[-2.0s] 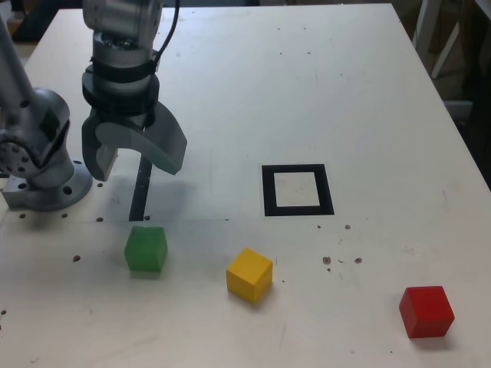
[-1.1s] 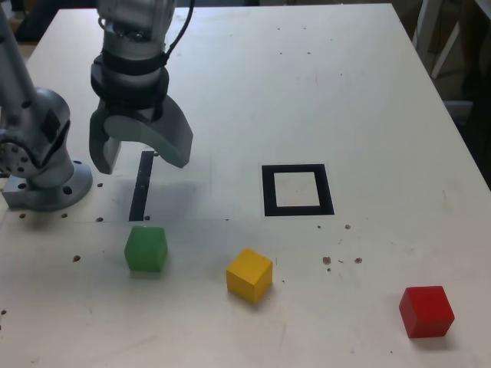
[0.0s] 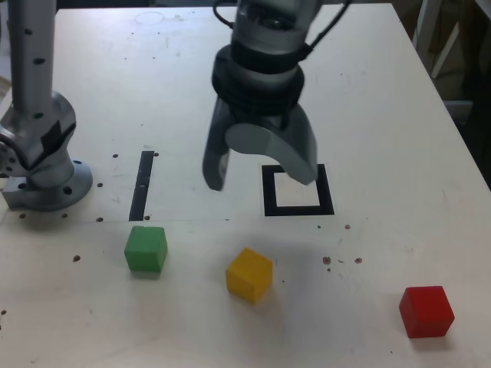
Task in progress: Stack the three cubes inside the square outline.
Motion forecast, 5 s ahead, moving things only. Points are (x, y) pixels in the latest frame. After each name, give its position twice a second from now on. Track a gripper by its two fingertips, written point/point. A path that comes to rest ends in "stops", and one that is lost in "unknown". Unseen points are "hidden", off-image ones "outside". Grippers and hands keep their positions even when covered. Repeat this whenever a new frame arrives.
red cube: (427, 312) (427, 312) (427, 312) (427, 312) (427, 312) (421, 311) (414, 310) (352, 232) (295, 157) (297, 167) (298, 177)
gripper: (301, 192)/(225, 174) (379, 226)/(295, 211) (436, 271)/(347, 260) (476, 311)/(386, 301) (456, 329)/(387, 321) (418, 325)/(392, 322) (418, 325)/(393, 322) (361, 250)/(336, 246) (305, 172)/(283, 169) (300, 174)/(280, 172) (305, 195)/(285, 193)

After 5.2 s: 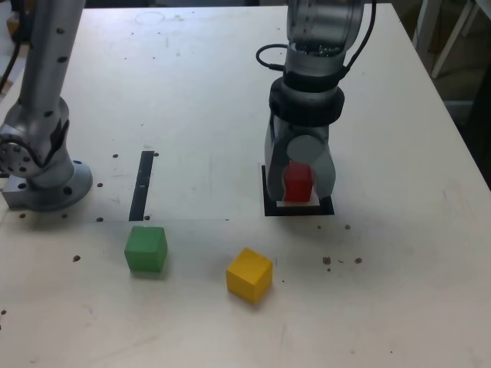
yellow cube: (249, 274) (249, 274) (249, 274) (249, 274) (249, 274) (249, 274) (244, 268) (236, 258) (267, 179) (294, 143) (300, 145)
gripper: (305, 194)/(285, 193) (346, 191)/(280, 187) (337, 171)/(269, 166) (312, 228)/(239, 199) (288, 295)/(224, 252) (251, 272)/(231, 259) (250, 272)/(231, 260) (249, 260)/(229, 248) (281, 178)/(258, 170) (303, 140)/(282, 137) (306, 146)/(286, 143)

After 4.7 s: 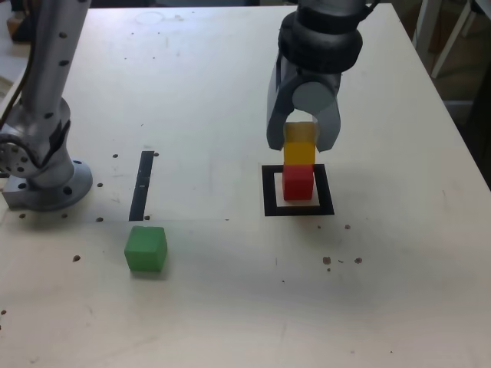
yellow cube: (299, 143) (300, 146) (301, 156) (300, 158) stops
green cube: (146, 248) (146, 248) (146, 248) (146, 248) (146, 248) (146, 248) (146, 248) (146, 248) (146, 248) (141, 246) (137, 244)
gripper: (307, 144)/(286, 140) (306, 147)/(286, 143) (307, 156)/(287, 153) (347, 163)/(281, 151) (326, 138)/(257, 126) (236, 160)/(164, 142) (187, 201)/(113, 177) (176, 252)/(105, 224) (163, 268)/(107, 245) (140, 262)/(116, 253) (141, 261)/(119, 252)

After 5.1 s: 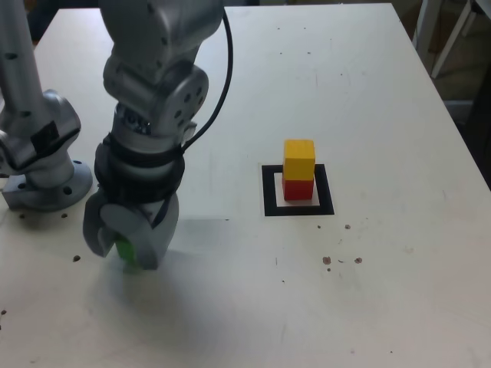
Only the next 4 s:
green cube: (136, 243) (176, 181) (254, 144) (272, 138) (290, 132) (300, 132) (304, 136) stops
gripper: (143, 255)/(120, 246) (186, 198)/(163, 189) (263, 159)/(239, 152) (299, 145)/(276, 139) (305, 145)/(282, 139) (349, 148)/(277, 130) (336, 136)/(263, 120) (250, 118)/(179, 101) (180, 147)/(110, 132)

